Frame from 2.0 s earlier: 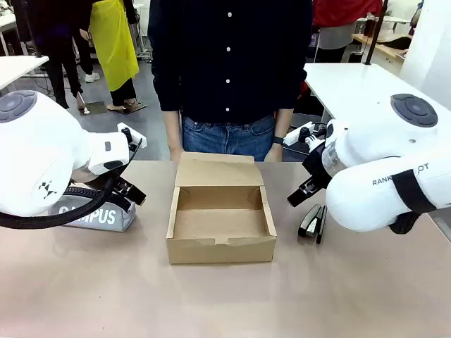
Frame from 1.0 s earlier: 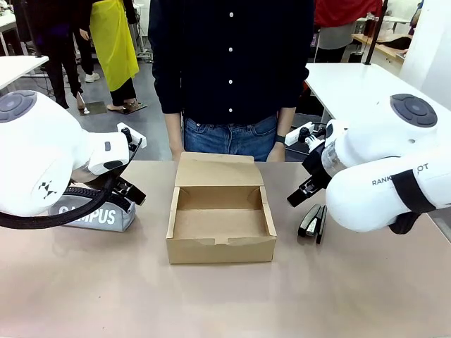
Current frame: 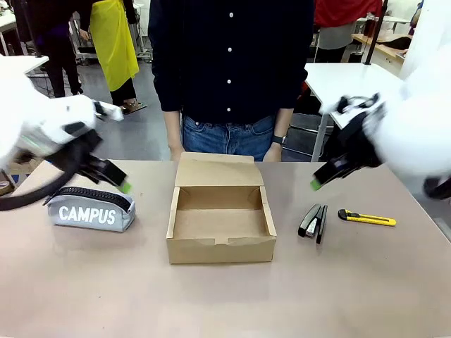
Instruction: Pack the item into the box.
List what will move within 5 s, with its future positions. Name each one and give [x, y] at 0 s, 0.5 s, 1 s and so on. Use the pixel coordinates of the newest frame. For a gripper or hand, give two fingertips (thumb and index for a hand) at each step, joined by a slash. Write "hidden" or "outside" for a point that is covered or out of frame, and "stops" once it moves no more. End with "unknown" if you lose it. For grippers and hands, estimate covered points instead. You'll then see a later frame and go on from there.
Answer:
hand on the left: [185, 167]/[179, 177] [185, 167]/[179, 177] [211, 149]/[203, 158] [160, 125]/[140, 134] [152, 133]/[119, 145] [150, 137]/[112, 152] [151, 139]/[113, 154] [151, 140]/[113, 156] [151, 140]/[115, 156] [153, 140]/[116, 156] [154, 139]/[118, 156]
robot's left gripper: [131, 192]/[105, 181] [28, 137]/[22, 156] outside outside outside [6, 150]/[8, 177] [79, 171]/[70, 172] [63, 197]/[65, 172] [64, 200]/[68, 172] [82, 198]/[91, 168] [82, 214]/[94, 187]
robot's right gripper: [339, 176]/[313, 186] [422, 161]/[405, 143] outside outside outside stops

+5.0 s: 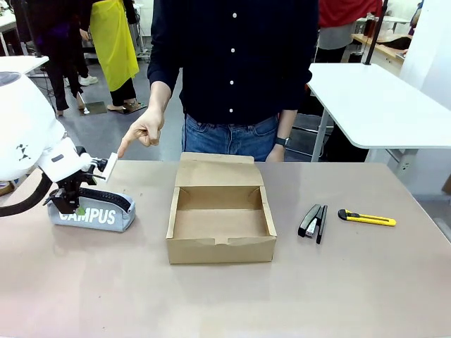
grey CAMPUS pencil case: [91, 209] [91, 209] [92, 208] [94, 207] [88, 201] [71, 186] [78, 194] [96, 187] [140, 171] [188, 190] [214, 204]
hand on the left: [154, 139]/[118, 156] [151, 140]/[117, 156] [161, 143]/[140, 154] [175, 153]/[171, 161] [171, 165]/[166, 175] [170, 165]/[164, 175] [173, 164]/[167, 176] [182, 164]/[175, 176] [189, 164]/[183, 175] [192, 165]/[186, 176] [193, 164]/[186, 176]
hand on the right: [266, 167]/[271, 178] [264, 167]/[269, 179] [258, 167]/[263, 179] [253, 165]/[258, 176] [254, 164]/[259, 175] [256, 166]/[260, 177] [257, 164]/[262, 175] [262, 165]/[266, 177] [269, 165]/[273, 176] stops
robot's left gripper: [82, 214]/[94, 187] [86, 211]/[94, 192] [88, 209]/[94, 196] [91, 204]/[92, 202] [92, 205]/[93, 202] [69, 185]/[70, 183] [76, 193]/[77, 191] [81, 189]/[83, 187] [141, 170]/[142, 168] [198, 188]/[199, 186] [214, 202]/[214, 200]

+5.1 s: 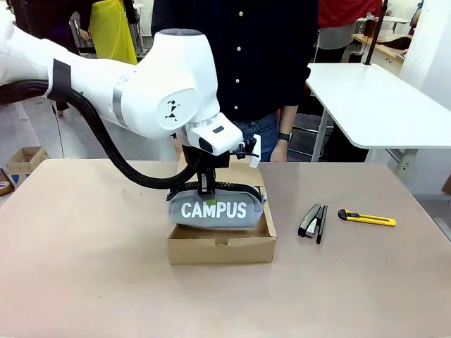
grey CAMPUS pencil case: [216, 206] [221, 218] [224, 222] [221, 220] [217, 219] [216, 218] [216, 218] [216, 218] [218, 217] stops
hand on the left: [192, 164]/[186, 175] [190, 163]/[185, 175] [189, 163]/[183, 174] [189, 163]/[183, 174] [189, 163]/[183, 174] [190, 162]/[184, 174] [191, 162]/[185, 174] [190, 162]/[184, 174] [189, 163]/[183, 175] [187, 163]/[181, 175] [189, 145]/[184, 159]
hand on the right: [271, 163]/[276, 174] [268, 162]/[273, 173] [266, 161]/[271, 173] [267, 161]/[272, 173] [267, 161]/[272, 173] [268, 162]/[273, 173] [269, 162]/[273, 173] [269, 162]/[273, 173] [267, 162]/[272, 173] [266, 162]/[271, 173] [267, 144]/[272, 157]
robot's left gripper: [215, 204]/[215, 202] [220, 219]/[221, 216] [224, 224]/[224, 222] [223, 231]/[224, 213] [224, 231]/[225, 213] [222, 215]/[223, 189] [185, 187]/[183, 159] [37, 182]/[40, 172] outside outside outside

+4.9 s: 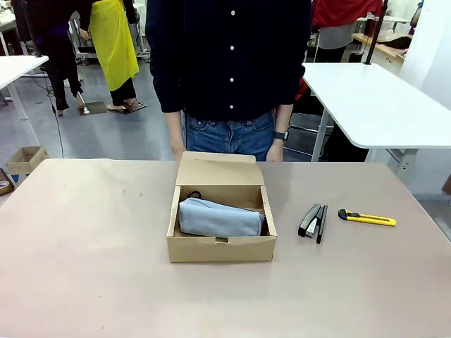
hand on the left: [187, 163]/[181, 175] [197, 73]/[196, 92] [203, 113]/[196, 131] [209, 153]/[196, 171] [212, 169]/[200, 186] [213, 150]/[207, 164] [214, 130]/[214, 142] [194, 145]/[192, 156] [174, 159]/[170, 171] [166, 166]/[160, 178] [166, 165]/[161, 177]
hand on the right: [266, 162]/[271, 173] [272, 74]/[273, 94] [255, 112]/[262, 132] [238, 150]/[251, 171] [231, 164]/[243, 185] [237, 142]/[241, 160] [244, 120]/[238, 136] [244, 137]/[242, 152] [244, 155]/[246, 168] [246, 163]/[250, 175] [248, 163]/[252, 175]
robot's left gripper: outside outside outside outside outside [44, 174]/[47, 194] [92, 169]/[90, 196] [109, 160]/[106, 187] [154, 163]/[150, 187] [183, 169]/[178, 189] [188, 164]/[186, 184]
robot's right gripper: outside outside outside outside outside [401, 167]/[398, 135] [348, 168]/[344, 137] [331, 174]/[323, 146] [278, 196]/[267, 175] [263, 185]/[256, 163] [259, 175]/[256, 151]

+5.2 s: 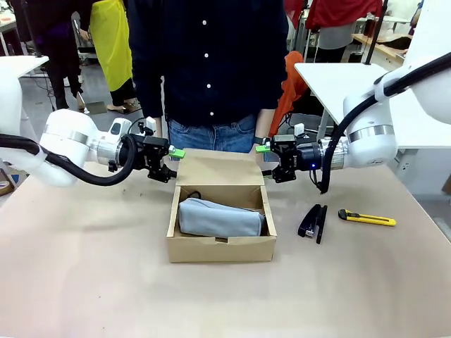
brown cardboard box with hinged lid: [221, 208] [221, 196] [221, 194] [221, 196] [220, 198] [219, 202] [219, 208] [219, 216] [219, 225] stops
hand on the left: [166, 165]/[161, 176] [175, 165]/[170, 176] [185, 166]/[179, 177] [189, 166]/[184, 177] [190, 166]/[185, 177] [190, 165]/[184, 177] [190, 165]/[184, 177] stops
hand on the right: [249, 163]/[253, 175] [259, 165]/[263, 176] [269, 165]/[273, 176] stops
robot's left gripper: [187, 158]/[187, 177] [183, 155]/[185, 173] [181, 151]/[183, 167] [180, 153]/[183, 168] [180, 152]/[184, 164] [189, 164]/[193, 160] [187, 168]/[189, 151] [180, 181]/[184, 162] [136, 186]/[141, 162] [151, 172]/[152, 148] [198, 199]/[202, 175]
robot's right gripper: [258, 174]/[255, 151] [257, 173]/[256, 148] [261, 173]/[262, 148] [262, 175]/[263, 150] [260, 177]/[261, 155] [257, 172]/[257, 164] [254, 170]/[254, 176] [261, 173]/[259, 183] [288, 179]/[287, 186] [281, 170]/[282, 179] [249, 198]/[247, 212]

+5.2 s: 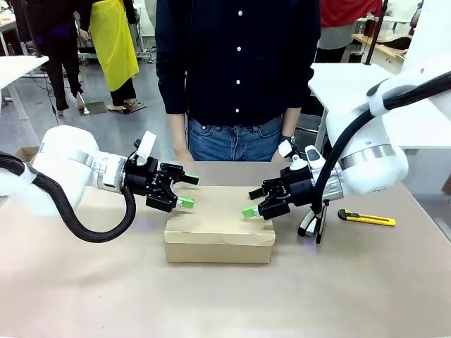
brown cardboard box with hinged lid: [219, 225] [219, 225] [219, 225] [219, 225] [219, 225] [219, 225] [219, 225] [227, 203] [228, 196] [225, 198] [225, 198]
hand on the left: [194, 165]/[187, 177] [194, 165]/[187, 177] [194, 165]/[187, 177] [192, 165]/[186, 177] [191, 165]/[185, 177] [188, 169]/[182, 183] [176, 177]/[173, 200] [184, 167]/[174, 180] [185, 160]/[178, 176] [185, 162]/[180, 177] [187, 165]/[180, 172]
hand on the right: [271, 164]/[276, 175] [271, 164]/[276, 175] [271, 164]/[276, 175] [270, 164]/[275, 175] [270, 164]/[275, 175] [272, 169]/[275, 184] [275, 183]/[274, 204] [278, 160]/[288, 185] [271, 157]/[282, 183] [262, 170]/[273, 188] [259, 177]/[273, 187]
robot's left gripper: [197, 205]/[201, 181] [191, 204]/[196, 183] [170, 181]/[174, 159] [102, 176]/[108, 173] [74, 169]/[81, 175] [80, 172]/[87, 177] stops
robot's right gripper: [246, 198]/[243, 213] [249, 193]/[246, 209] [275, 171]/[275, 187] [326, 170]/[329, 160] [349, 172]/[353, 154] [345, 173]/[349, 155] stops

